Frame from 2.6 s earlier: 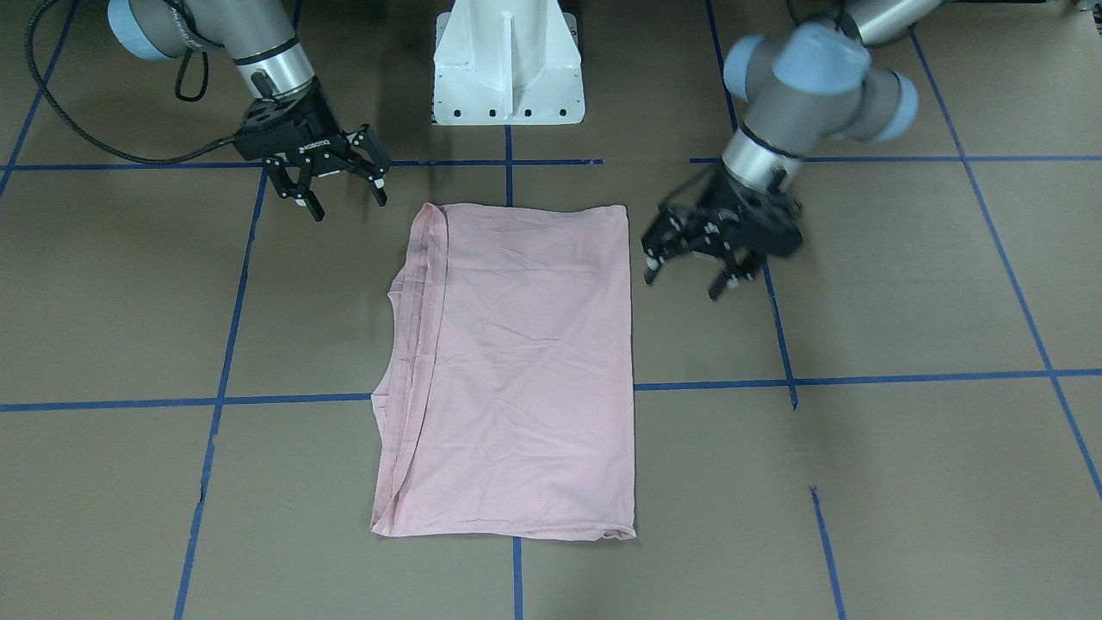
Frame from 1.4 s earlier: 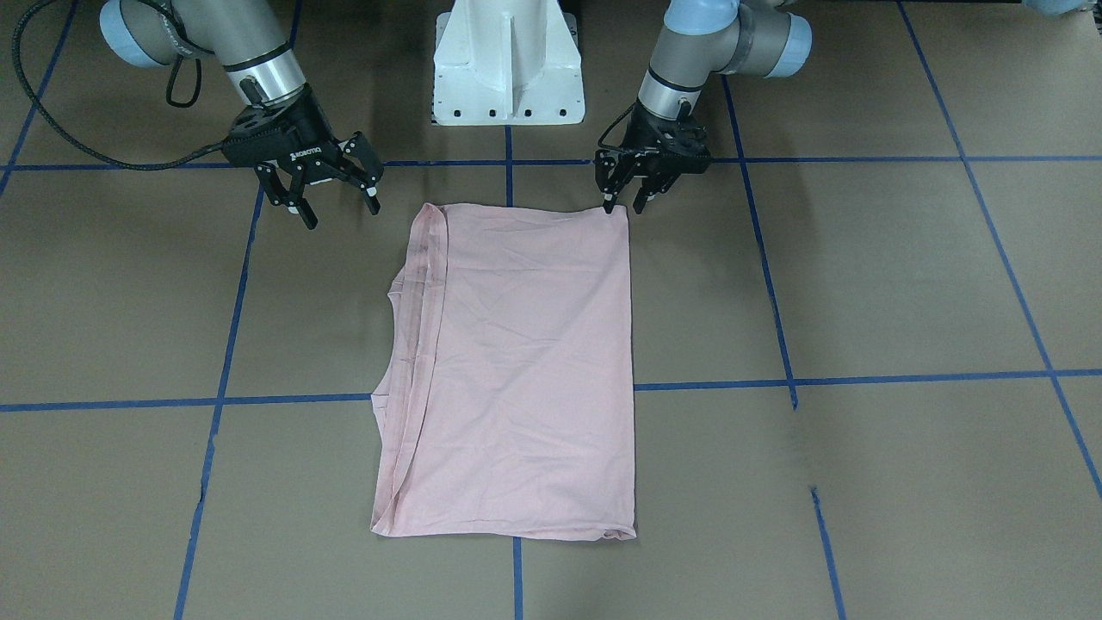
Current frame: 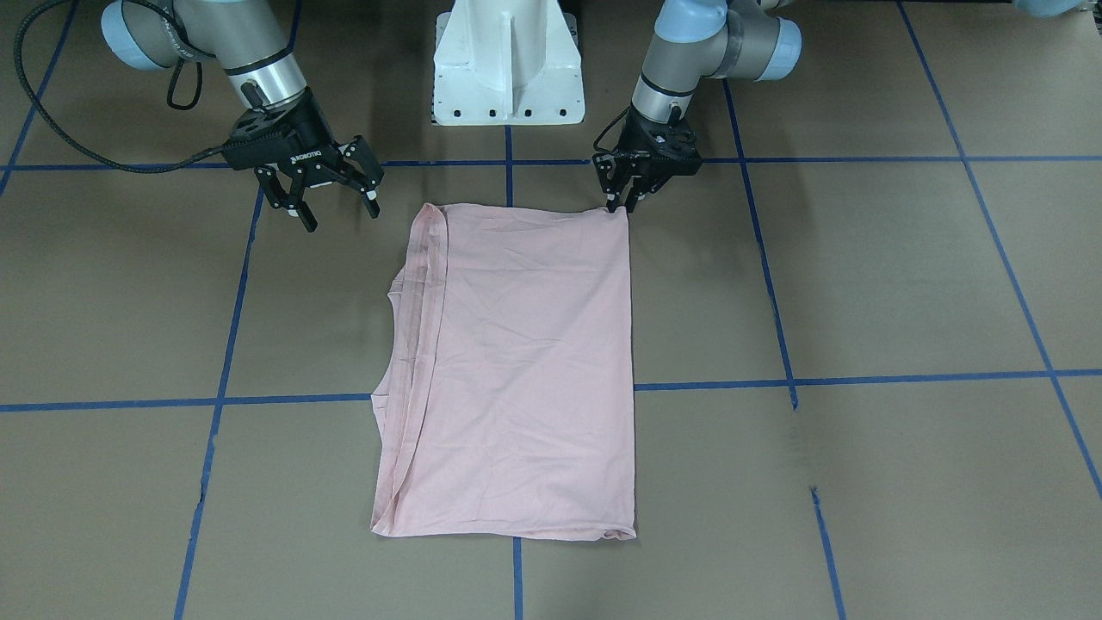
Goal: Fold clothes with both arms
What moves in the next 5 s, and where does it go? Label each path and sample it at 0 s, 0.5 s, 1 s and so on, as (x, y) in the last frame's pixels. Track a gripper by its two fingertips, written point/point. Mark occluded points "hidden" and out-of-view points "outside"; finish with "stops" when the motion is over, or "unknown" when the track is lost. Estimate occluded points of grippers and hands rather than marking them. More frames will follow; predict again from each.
robot's left gripper: (627, 213)/(609, 213) (619, 213)/(617, 213) (614, 211)/(614, 211) (610, 210)/(609, 210) stops
robot's right gripper: (375, 219)/(317, 232) (374, 221)/(317, 234) (402, 231)/(346, 236) (450, 243)/(402, 232) (464, 229)/(425, 217) (467, 235)/(433, 223) (467, 232)/(438, 222) (466, 233)/(439, 223) (466, 233)/(440, 222) (465, 230)/(444, 222) (455, 228)/(452, 227)

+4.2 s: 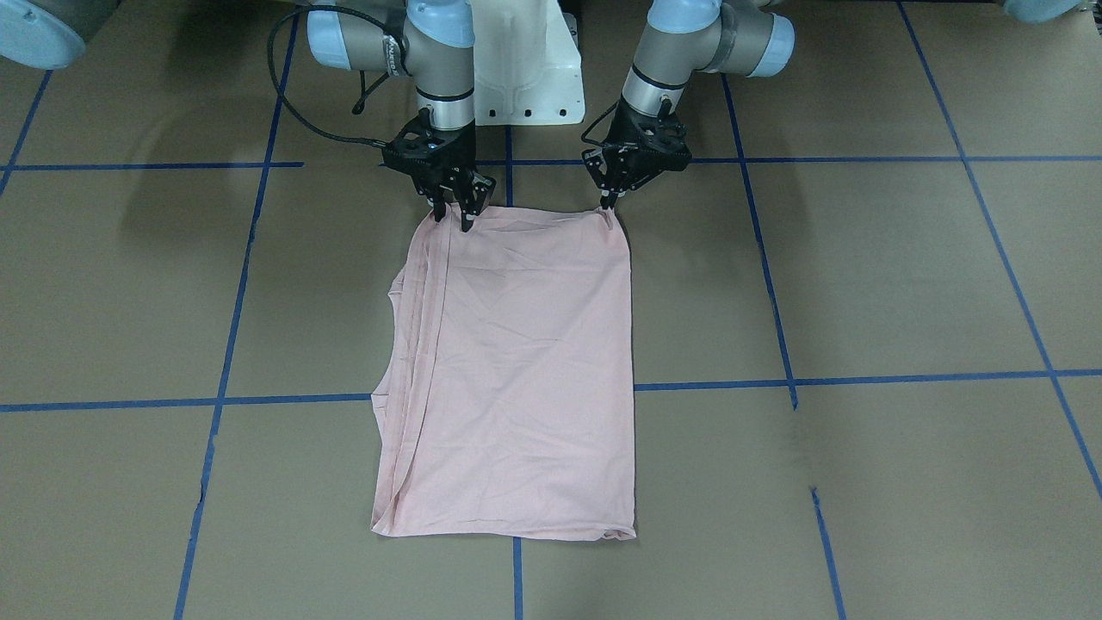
pink shirt: (511, 374) (511, 374) (511, 370) (510, 367) (505, 327) (501, 286) (499, 283) (498, 312) (498, 324) stops
robot's left gripper: (605, 210)/(604, 209) (605, 210)/(605, 210) (605, 209)/(604, 209) (598, 176)/(598, 176) (591, 85)/(591, 85) (593, 97)/(592, 97) (596, 208)/(595, 208) (648, 379)/(629, 377) (702, 402)/(637, 391) (780, 345)/(709, 324) (1037, 327)/(950, 300)
robot's right gripper: (467, 231)/(442, 221) (456, 228)/(452, 226) (455, 228)/(452, 227) (451, 206)/(448, 205) (429, 126)/(426, 126) (425, 128)/(422, 127) (429, 221)/(426, 220) (423, 382)/(402, 377) (419, 422)/(348, 416) (301, 369)/(224, 375) outside

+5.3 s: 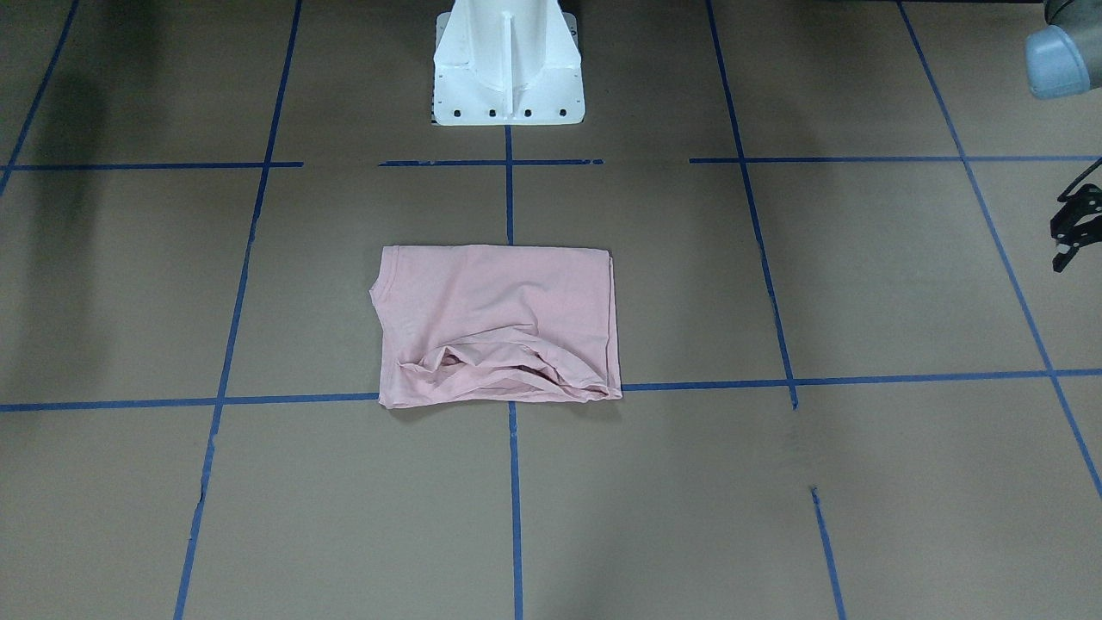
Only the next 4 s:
robot's left gripper: outside/(1060, 271) outside outside outside outside stops

